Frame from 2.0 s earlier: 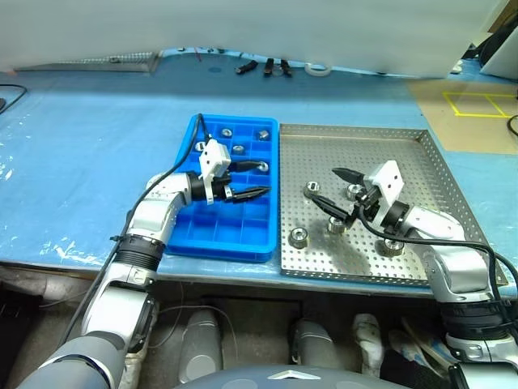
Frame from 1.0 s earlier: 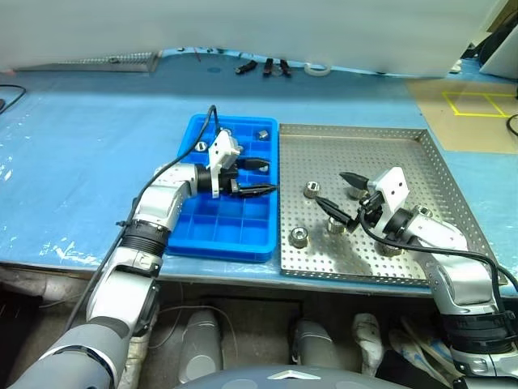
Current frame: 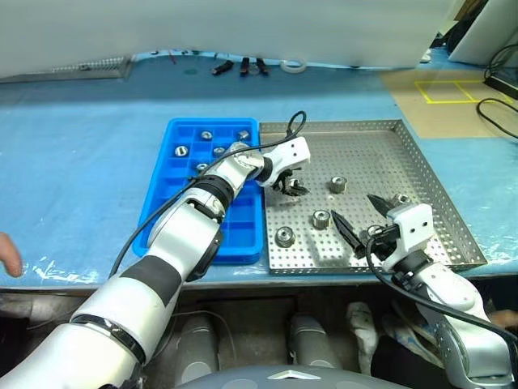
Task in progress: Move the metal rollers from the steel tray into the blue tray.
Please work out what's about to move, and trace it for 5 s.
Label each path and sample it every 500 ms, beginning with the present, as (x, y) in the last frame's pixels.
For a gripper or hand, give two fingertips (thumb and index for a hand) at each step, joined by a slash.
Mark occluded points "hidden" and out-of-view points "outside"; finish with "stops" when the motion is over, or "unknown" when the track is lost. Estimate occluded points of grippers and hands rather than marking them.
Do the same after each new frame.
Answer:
metal roller: (292, 185) (287, 182) (281, 179) (274, 177) (243, 178) (219, 178) (210, 181) hidden (169, 190) (166, 192) (164, 195)
metal roller: (285, 237) (281, 236) (278, 236) (275, 236) (291, 239) (306, 241) (311, 242) (298, 239) (280, 234) stops
metal roller: (321, 220) (317, 218) (313, 218) (309, 217) (328, 224) (343, 230) (350, 233) (336, 225) (315, 216) (312, 216) (310, 217)
metal roller: (338, 185) (333, 183) (329, 182) (325, 182) hidden hidden hidden (354, 192) (330, 182) (327, 182) (324, 183)
metal roller: (376, 234) (371, 232) (367, 230) (363, 229) hidden hidden hidden hidden (369, 231) (366, 230) (363, 229)
metal roller: (401, 203) (395, 199) (390, 197) (385, 194) hidden hidden hidden (421, 213) (392, 197) (388, 196) (384, 196)
left gripper: (309, 192)/(301, 173) (300, 191)/(295, 176) (293, 191)/(291, 174) (286, 190)/(287, 173) (256, 184)/(250, 171) (234, 177)/(221, 169) (239, 165)/(223, 147) (296, 185)/(294, 159) (285, 239)/(296, 217) (277, 240)/(290, 221) (274, 241)/(288, 222)
right gripper: (331, 210)/(367, 194) (329, 211)/(364, 195) (322, 208)/(355, 188) (315, 205)/(346, 182) (293, 200)/(317, 174) (276, 198)/(293, 169) (273, 196)/(291, 167) (311, 201)/(340, 179) (335, 219)/(372, 203) (332, 219)/(370, 203) (331, 216)/(369, 203)

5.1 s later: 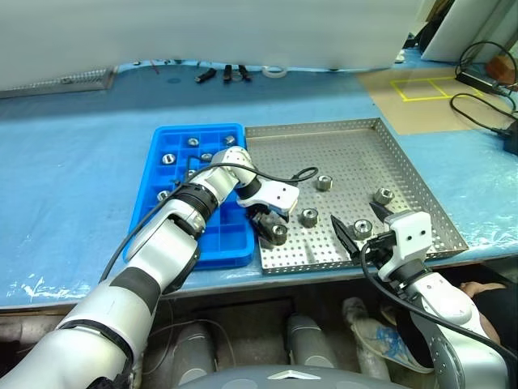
metal roller: (163, 196) (159, 199) (154, 201) (152, 201) (153, 201) hidden hidden hidden hidden hidden hidden
metal roller: (278, 234) (278, 236) (278, 237) (280, 235) (284, 215) (261, 189) (223, 184) (264, 190) (270, 189) (264, 193) (260, 195)
metal roller: (309, 217) (307, 218) (304, 217) (303, 217) (303, 211) (279, 196) (242, 184) (283, 194) (289, 194) (283, 199) (279, 201)
metal roller: (324, 183) (321, 183) (317, 182) (316, 182) (319, 182) (337, 187) (366, 197) (363, 194) hidden hidden (357, 192)
metal roller: (384, 196) (380, 195) (376, 193) (375, 192) (376, 192) hidden (433, 222) (428, 220) (422, 216) stops
left gripper: (274, 241)/(288, 222) (273, 245)/(287, 226) (272, 248)/(285, 230) (275, 247)/(287, 230) (283, 227)/(290, 211) (268, 200)/(267, 183) (234, 193)/(225, 176) (273, 200)/(270, 182) (278, 200)/(274, 182) (272, 205)/(268, 186) (268, 207)/(264, 188)
right gripper: (331, 215)/(369, 203) (332, 212)/(370, 200) (332, 212)/(371, 200) (332, 211)/(371, 199) (322, 203)/(358, 187) (296, 193)/(324, 170) (272, 195)/(292, 168) (274, 208)/(293, 180) (281, 201)/(293, 186) (276, 207)/(287, 190) (273, 209)/(284, 192)

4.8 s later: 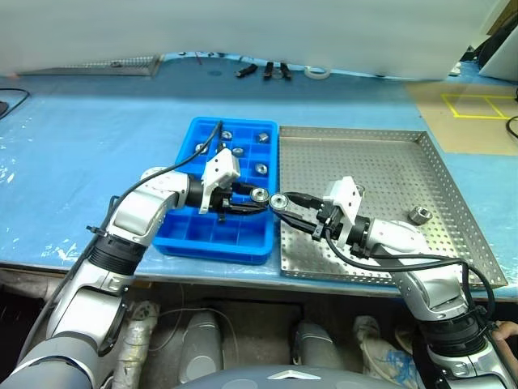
metal roller: (259, 196) (260, 193) (263, 190) (255, 195) (251, 197) (250, 200) (225, 194) (199, 202) (207, 199) (211, 202) (209, 204)
metal roller: (278, 203) (280, 199) (283, 196) (318, 195) (326, 210) (314, 212) (310, 214) (317, 216) stops
metal roller: (357, 192) (356, 192) (355, 192) (351, 191) (349, 190) (348, 190) (344, 190) hidden hidden hidden (357, 193)
metal roller: (420, 215) (419, 215) (418, 214) (414, 212) (411, 210) (411, 210) (410, 210) hidden (427, 219) hidden (422, 216)
left gripper: (268, 208)/(264, 189) (269, 205)/(265, 186) (271, 202)/(267, 183) (263, 207)/(259, 188) (258, 208)/(255, 190) (257, 212)/(254, 193) (234, 204)/(228, 188) (209, 210)/(199, 195) (215, 207)/(206, 193) (224, 208)/(208, 186) (294, 190)/(285, 162)
right gripper: (273, 211)/(283, 194) (273, 207)/(284, 190) (277, 206)/(287, 186) (313, 203)/(324, 186) (319, 216)/(332, 201) (310, 218)/(327, 198) (297, 193)/(317, 172) (281, 180)/(296, 156) (279, 184)/(295, 160) (282, 188)/(299, 165) (315, 195)/(335, 175)

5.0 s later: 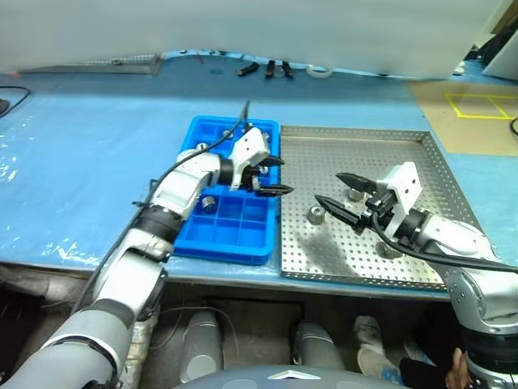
metal roller: hidden (168, 191) (164, 193) (158, 195) (176, 189) (201, 180) hidden hidden hidden (161, 193) (159, 194)
metal roller: (209, 204) hidden hidden hidden hidden (220, 200) (219, 200) (214, 202) (210, 203) (188, 209) (177, 213)
metal roller: (316, 215) (298, 211) (291, 210) (279, 203) (244, 204) (205, 208) (212, 197) (225, 192) (234, 189) (212, 191) (201, 193)
metal roller: (357, 193) (336, 185) (328, 183) (322, 181) hidden hidden hidden hidden (358, 194) (335, 185) hidden
metal roller: (392, 249) (374, 235) (367, 230) (362, 227) hidden hidden hidden hidden hidden (365, 230) (363, 229)
metal roller: (422, 216) (399, 202) (390, 197) (385, 194) hidden hidden hidden hidden (424, 216) (398, 202) (385, 194)
left gripper: (294, 190)/(285, 162) (298, 213)/(298, 188) (297, 222)/(298, 201) (288, 216)/(289, 198) (256, 213)/(254, 197) (219, 212)/(212, 197) (233, 195)/(223, 178) (257, 182)/(243, 162) (295, 161)/(284, 136) (332, 190)/(325, 165) (339, 208)/(337, 181)
right gripper: (315, 195)/(335, 175) (334, 212)/(362, 196) (340, 215)/(371, 201) (332, 207)/(360, 191) (303, 203)/(323, 182) (269, 201)/(280, 175) (269, 200)/(282, 175) (284, 201)/(301, 178) (308, 198)/(329, 178) (341, 215)/(371, 203) (359, 231)/(392, 224)
hand on the right: outside outside outside outside outside outside outside outside outside (329, 189)/(321, 173) (330, 171)/(308, 141)

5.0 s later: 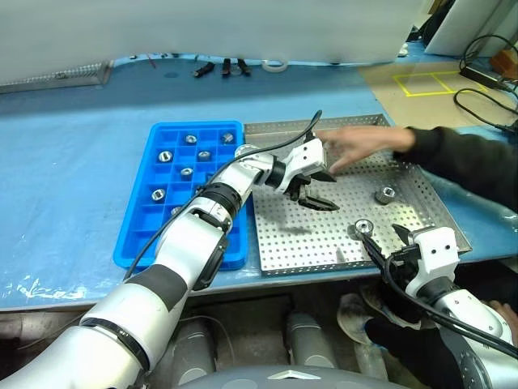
metal roller: (159, 194) (159, 195) hidden hidden hidden hidden (189, 183) (202, 178) (203, 177) (206, 176) hidden
metal roller: (177, 213) hidden (190, 211) hidden hidden hidden (206, 204) (216, 200) (219, 199) (220, 198) (207, 204)
metal roller: (201, 193) hidden hidden hidden hidden hidden (231, 186) (241, 184) (243, 183) (245, 183) hidden
metal roller: hidden (282, 239) (289, 241) (299, 243) (297, 230) (284, 201) (263, 177) (243, 196) (233, 214) (234, 228) (221, 233)
metal roller: (363, 229) (362, 229) hidden hidden (386, 245) (384, 246) hidden hidden hidden hidden (388, 245)
metal roller: (385, 194) (385, 195) (395, 201) (411, 210) (417, 214) hidden (420, 216) (434, 226) (436, 227) (437, 228) hidden
left gripper: (339, 208)/(337, 181) (324, 201)/(322, 174) (286, 209)/(284, 182) (265, 217)/(259, 190) (250, 213)/(242, 188) (228, 199)/(217, 176) (201, 190)/(185, 169) (194, 202)/(176, 184) (196, 210)/(178, 190) (215, 210)/(201, 189) (263, 201)/(254, 177)
right gripper: (359, 231)/(392, 224) (339, 226)/(367, 214) (307, 226)/(327, 206) (295, 242)/(308, 219) (291, 240)/(301, 218) (277, 212)/(287, 192) (257, 189)/(268, 172) (238, 208)/(246, 190) (230, 225)/(236, 208) (246, 210)/(253, 192) (327, 208)/(344, 194)

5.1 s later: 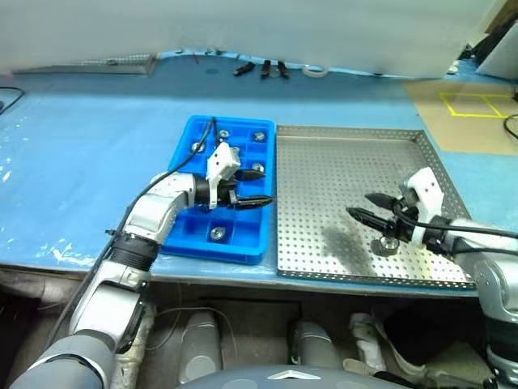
metal roller: (203, 205) (194, 208) (195, 209) (194, 209) (200, 207) (213, 202) (217, 200) (218, 199) (202, 206) (195, 208) (197, 208)
metal roller: (218, 233) (216, 235) (216, 235) (215, 236) (220, 235) (232, 232) (236, 232) (236, 231) (221, 233) stops
metal roller: (388, 245) (378, 238) (373, 236) (366, 232) (331, 213) (280, 202) (265, 203) (260, 215) (249, 212) (242, 213) (244, 212)
metal roller: hidden (404, 207) (404, 207) (403, 208) hidden (433, 225) (434, 227) hidden hidden (405, 205) (405, 207)
left gripper: (274, 199)/(265, 174) (282, 205)/(274, 180) (275, 208)/(268, 183) (269, 209)/(262, 184) (254, 208)/(244, 185) (229, 211)/(214, 189) (224, 209)/(207, 189) (241, 202)/(227, 179) (272, 196)/(263, 173) (277, 202)/(268, 178) (271, 205)/(263, 182)
right gripper: (346, 209)/(365, 195) (358, 231)/(379, 223) (357, 232)/(374, 223) (351, 228)/(365, 220) (317, 212)/(327, 202) (269, 204)/(274, 191) (257, 205)/(261, 188) (274, 198)/(288, 173) (346, 190)/(377, 181) (385, 197)/(406, 191) (385, 200)/(404, 192)

